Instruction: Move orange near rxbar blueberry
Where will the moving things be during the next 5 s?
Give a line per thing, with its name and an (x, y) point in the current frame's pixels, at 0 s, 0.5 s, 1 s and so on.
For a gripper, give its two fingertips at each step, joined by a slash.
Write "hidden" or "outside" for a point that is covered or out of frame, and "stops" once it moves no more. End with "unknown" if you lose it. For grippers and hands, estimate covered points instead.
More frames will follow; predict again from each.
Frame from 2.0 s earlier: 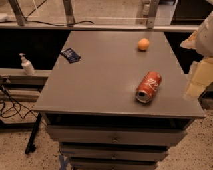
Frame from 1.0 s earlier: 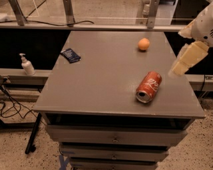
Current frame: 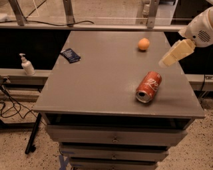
orange: (144, 44) (144, 44) (144, 44) (144, 44) (144, 44) (144, 44) (144, 44) (144, 44) (144, 44) (146, 43) (138, 36)
robot gripper: (161, 65)/(179, 32) (158, 63)/(179, 32) (155, 62)/(178, 33) (150, 52)/(177, 30) (143, 42)/(169, 28) (138, 39)/(161, 29) (134, 44)/(156, 33) (134, 48)/(151, 36) (136, 47)/(144, 39) (139, 47)/(144, 39) (132, 40)/(137, 32)

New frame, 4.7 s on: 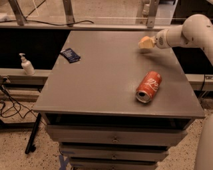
orange: (146, 42) (135, 33) (126, 35) (120, 44) (113, 52) (113, 52) (112, 52) (106, 51) (102, 52) (99, 54) (95, 57)
robot gripper: (139, 46)/(144, 38) (128, 37)/(134, 29) (121, 41)/(126, 31) (115, 50)/(120, 40) (109, 59)/(113, 48) (108, 59)/(113, 47) (107, 59)/(112, 47) (102, 59)/(106, 46) (98, 60)/(101, 47) (94, 62)/(98, 49) (91, 65)/(94, 51)

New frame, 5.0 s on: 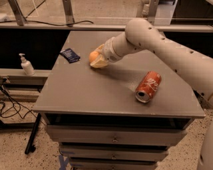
orange: (95, 57) (91, 59) (86, 61) (76, 67) (70, 66) (74, 62) (80, 57) (83, 54) (79, 55) (78, 56) (81, 54)
robot gripper: (91, 65)/(94, 51) (86, 67)/(89, 53) (82, 69)/(85, 55) (71, 76)/(74, 61) (66, 74)/(69, 59) (69, 71)/(73, 56) (74, 65)/(79, 51) (77, 60)/(82, 48) (72, 61)/(78, 49) (72, 62)/(78, 50) (74, 61)/(81, 49)

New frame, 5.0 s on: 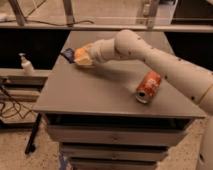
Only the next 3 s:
robot gripper: (74, 61)/(81, 49) (74, 67)/(84, 45) (73, 73)/(88, 41) (80, 69)/(97, 35) (97, 55)/(118, 19) (102, 53)/(125, 17) (106, 45)/(130, 8)

